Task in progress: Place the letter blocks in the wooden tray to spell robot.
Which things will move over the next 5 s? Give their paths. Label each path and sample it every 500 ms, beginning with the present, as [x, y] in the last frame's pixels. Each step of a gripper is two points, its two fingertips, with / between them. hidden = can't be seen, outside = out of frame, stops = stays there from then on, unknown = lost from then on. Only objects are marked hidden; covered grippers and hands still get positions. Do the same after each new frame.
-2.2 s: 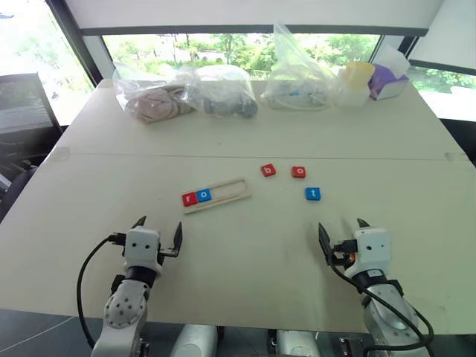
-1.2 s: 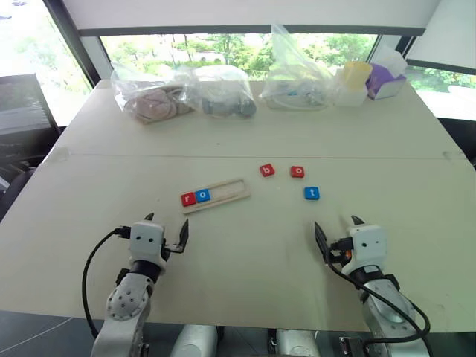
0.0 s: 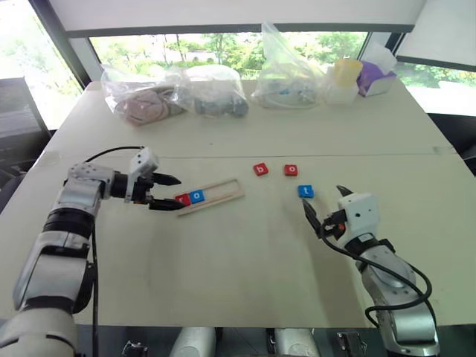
wooden tray: [209, 197] [209, 197] [209, 198] [209, 199] [219, 206] [240, 221] [258, 236] [263, 248] [262, 254] [251, 252] [247, 250]
red letter r block: [182, 201] [182, 201] [182, 201] [182, 202] [193, 207] [212, 218] [228, 231] [233, 243] [231, 249] [221, 250] [217, 248]
blue letter o block: [196, 196] [196, 196] [196, 197] [198, 198] [210, 204] [231, 218] [248, 231] [253, 245] [252, 250] [241, 249] [237, 247]
red letter b block: [260, 170] [260, 170] [259, 170] [259, 171] [262, 171] [268, 172] [267, 172] [267, 174] [264, 175] [253, 174] [249, 172]
red letter o block: [290, 170] [290, 170] [289, 171] [288, 171] [292, 173] [298, 174] [298, 174] [297, 175] [295, 176] [282, 174] [277, 173]
blue letter t block: [305, 191] [305, 191] [304, 192] [302, 192] [306, 193] [313, 195] [312, 196] [312, 197] [310, 197] [297, 195] [293, 192]
left gripper: [181, 183]/[187, 205] [189, 188]/[192, 212] [189, 188]/[193, 214] [188, 190]/[193, 215] [198, 197]/[201, 221] [219, 208]/[220, 235] [236, 219]/[236, 249] [241, 229]/[240, 262] [235, 233]/[235, 270] [204, 239]/[203, 277] [181, 217]/[188, 249]
right gripper: [302, 199]/[336, 186] [306, 202]/[342, 191] [306, 201]/[341, 189] [305, 200]/[341, 188] [306, 197]/[342, 184] [310, 194]/[346, 181] [314, 197]/[351, 186] [314, 196]/[350, 185] [312, 194]/[348, 182] [302, 185]/[337, 172] [268, 173]/[295, 158]

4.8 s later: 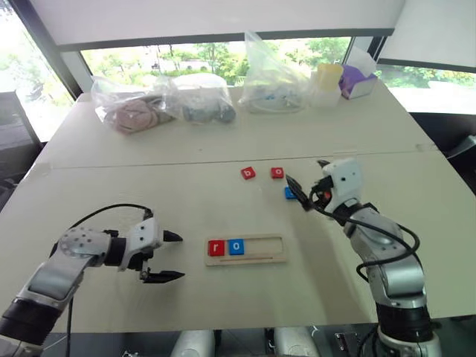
red letter b block: [248, 173] [251, 172] [248, 172] [248, 172] [339, 210] [341, 241] [339, 242] [341, 242] [341, 242] [338, 239] [288, 235]
left gripper: [183, 239]/[185, 274] [178, 184]/[193, 210] [177, 178]/[196, 201] [172, 176]/[192, 199] [204, 199]/[215, 231] [206, 194]/[216, 225] [205, 193]/[216, 225] [203, 190]/[215, 219] [197, 191]/[210, 220] [197, 190]/[210, 219] [199, 203]/[208, 236]
right gripper: [286, 174]/[317, 161] [241, 173]/[262, 154] [235, 178]/[256, 162] [241, 177]/[252, 168] [332, 214]/[345, 205] [333, 247]/[347, 237] [321, 240]/[353, 225] [344, 240]/[349, 205] [343, 259]/[342, 225] [336, 248]/[338, 231] [287, 244]/[286, 226]

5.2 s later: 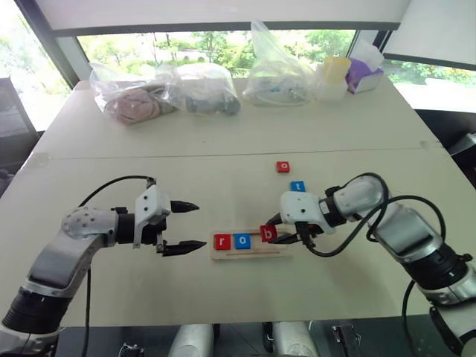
red letter b block: [269, 234] [262, 237] [260, 241] [259, 241] stops
red letter o block: [283, 167] [281, 167] [281, 167] [281, 167] [281, 167] [281, 166] [280, 166] [280, 166] [277, 165] [309, 200] [329, 226]
left gripper: [200, 208]/[207, 242] [199, 207]/[208, 240] [198, 205]/[208, 238] [198, 205]/[209, 237] [199, 204]/[210, 237] [199, 203]/[210, 237] [200, 201]/[212, 234] [199, 193]/[212, 225] [195, 187]/[209, 219] [201, 190]/[210, 224] [206, 194]/[211, 231]
right gripper: [268, 242]/[266, 224] [262, 245]/[261, 228] [260, 249]/[259, 231] [260, 250]/[258, 231] [259, 255]/[255, 227] [261, 228]/[264, 196] [265, 174]/[284, 154] [267, 164]/[289, 157] [269, 167]/[284, 161] [299, 201]/[315, 193] [318, 227]/[335, 218]

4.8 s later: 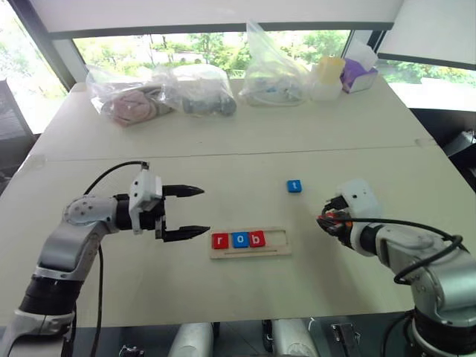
red letter o block: [327, 220] [331, 235] [332, 237] [332, 237] [332, 237] [309, 228] [286, 237] [281, 237] [277, 237] stops
left gripper: [205, 191]/[210, 228] [209, 197]/[213, 235] [211, 201]/[213, 239] [210, 200]/[213, 239] stops
right gripper: [318, 221]/[334, 212] [320, 235]/[337, 227] [326, 230]/[350, 205] [330, 243]/[340, 216] [329, 246]/[332, 228] [309, 237]/[309, 219] [286, 245]/[286, 228] [281, 246]/[281, 228] [276, 248]/[276, 228] [281, 247]/[277, 212] [286, 233]/[287, 200]

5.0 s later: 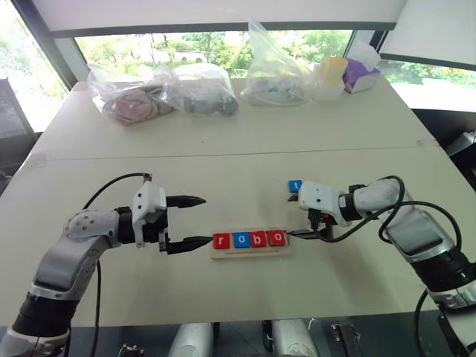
red letter b block: [258, 239] [258, 239] [252, 239] stops
red letter o block: [276, 237] [274, 238] [267, 238] stops
blue letter t block: [295, 186] [295, 186] [295, 186] [294, 186] [293, 185] [293, 185] [294, 184] [324, 225] [329, 235] [332, 239] [331, 241]
left gripper: [206, 201]/[213, 238] [206, 201]/[213, 238] [206, 200]/[213, 237] [206, 200]/[213, 237] [206, 199]/[214, 236] [206, 195]/[215, 231] [207, 193]/[216, 229] [210, 193]/[219, 228] [212, 192]/[221, 227] [212, 190]/[221, 225] [210, 192]/[218, 227]
right gripper: [286, 233]/[287, 200] [283, 238]/[283, 205] [275, 241]/[274, 208] [278, 226]/[281, 193] [283, 196]/[296, 171] [278, 185]/[303, 175] [287, 186]/[301, 178] [317, 228]/[331, 218] [325, 242]/[334, 223] [334, 252]/[334, 222] [334, 261]/[329, 227]

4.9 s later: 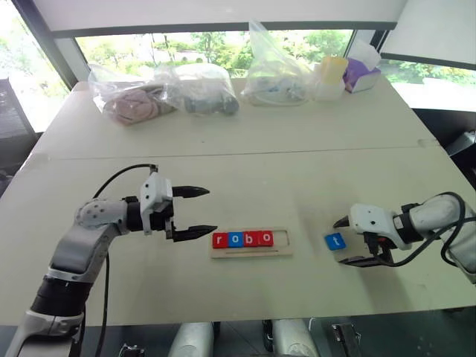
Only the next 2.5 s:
blue letter t block: [335, 242] [315, 240] [296, 239] [284, 239] stops
right gripper: [338, 262]/[333, 227] [317, 256]/[314, 228] [296, 250]/[295, 229] [283, 249]/[283, 230] [281, 246]/[280, 228] [279, 247]/[279, 228]

